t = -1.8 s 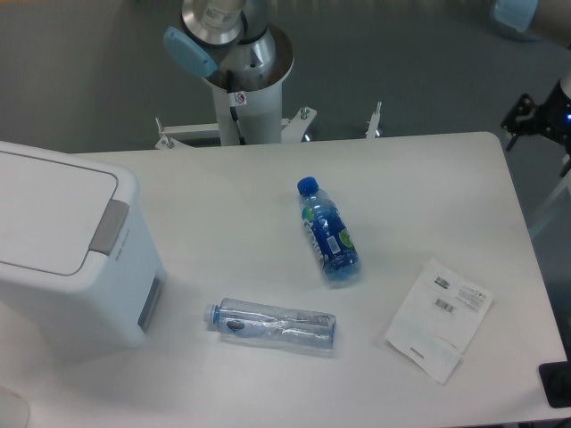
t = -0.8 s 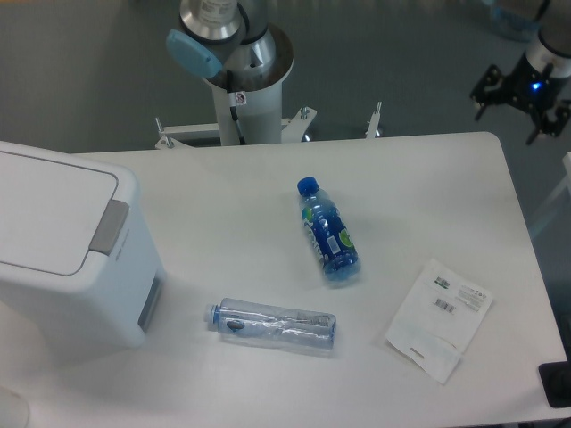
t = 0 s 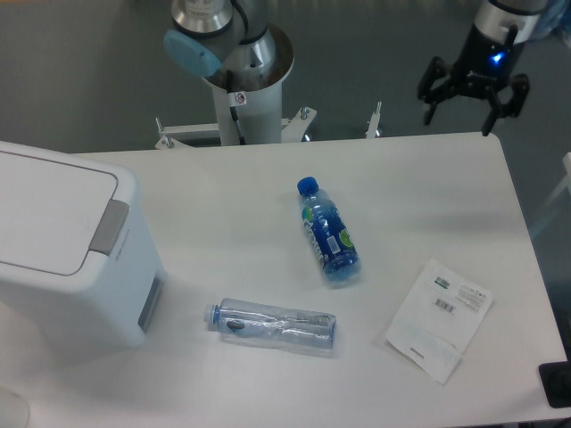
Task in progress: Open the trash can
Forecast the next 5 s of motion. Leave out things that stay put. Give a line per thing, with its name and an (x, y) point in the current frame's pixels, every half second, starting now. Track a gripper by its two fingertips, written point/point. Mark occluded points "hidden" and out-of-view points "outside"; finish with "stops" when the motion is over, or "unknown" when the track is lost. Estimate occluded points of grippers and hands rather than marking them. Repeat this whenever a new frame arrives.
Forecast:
white trash can lid: (46, 212) (46, 212) (46, 212) (46, 212) (46, 212) (46, 212) (46, 212) (46, 212) (17, 153) hidden hidden
gripper: (482, 134)/(428, 123) (465, 156)/(407, 153) (388, 220)/(328, 213) (310, 263)/(243, 254) (218, 259)/(150, 241) (202, 247)/(136, 229) (190, 248)/(125, 230) (183, 249)/(119, 230) (179, 250)/(116, 231) (178, 248)/(114, 228) (252, 228)/(183, 211)

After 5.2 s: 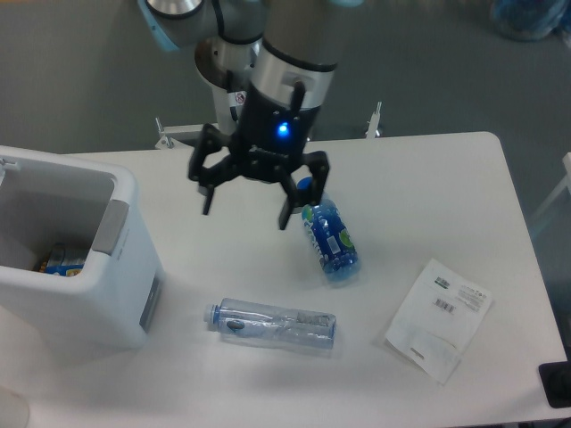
gripper: (277, 225)/(208, 210) (355, 213)/(286, 204) (415, 178)/(348, 178) (439, 167)/(376, 167) (441, 201)/(385, 192) (438, 253)/(383, 243) (440, 287)/(387, 280) (455, 310)/(403, 305) (434, 322)/(384, 318) (423, 329)/(375, 326) (420, 334)/(377, 332)

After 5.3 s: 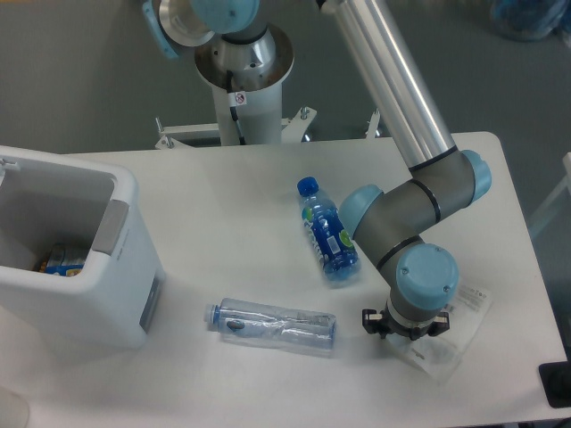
white plastic packet: (439, 320) (446, 325) (447, 331) (435, 344) (414, 349) (309, 309) (181, 245) (52, 181) (47, 201) (57, 231) (61, 250)
gripper: (415, 336)/(383, 335) (401, 335)/(401, 335) (419, 327)/(419, 327) (425, 317)/(425, 317) (406, 310)/(406, 310) (313, 276)/(313, 276) (160, 177)/(160, 177) (14, 79)/(14, 79) outside (31, 161)/(27, 157) (129, 175)/(69, 135)

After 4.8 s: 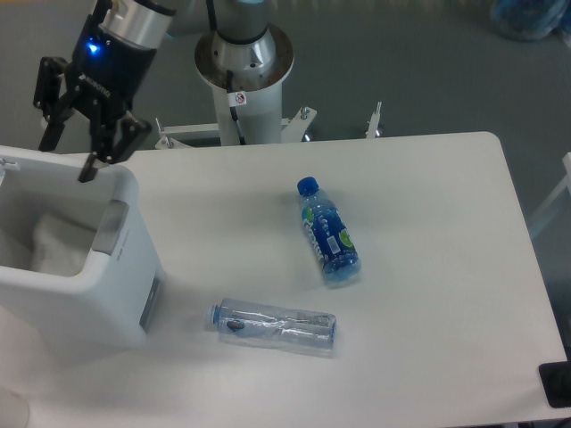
blue labelled bottle with blue cap: (328, 232) (328, 232) (328, 232) (328, 232) (328, 232) (328, 232) (328, 232) (328, 232) (327, 232) (335, 237) (343, 242)
gripper: (85, 183)/(30, 137) (271, 181)/(204, 157) (403, 218)/(344, 210) (424, 221)/(372, 220) (386, 251)/(339, 249) (371, 250)/(325, 250) (372, 256)/(327, 259) (362, 264)/(318, 266) (358, 265)/(321, 266) (362, 265)/(327, 266) (376, 267)/(336, 266)

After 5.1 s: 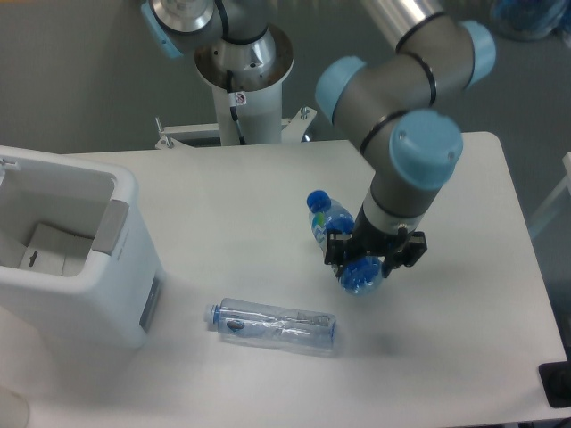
blue labelled bottle with blue cap: (344, 243) (336, 270) (277, 248) (189, 201) (105, 179) (54, 181) (42, 203) (51, 235) (65, 261) (68, 267) (68, 267)
gripper: (381, 271)/(339, 270) (379, 295)/(327, 287) (337, 268)/(276, 250) (228, 220)/(164, 187) (116, 190)/(56, 143) (68, 207)/(15, 158) (34, 224)/outside (25, 235)/outside (35, 232)/outside (81, 232)/(29, 175) (353, 231)/(280, 203)

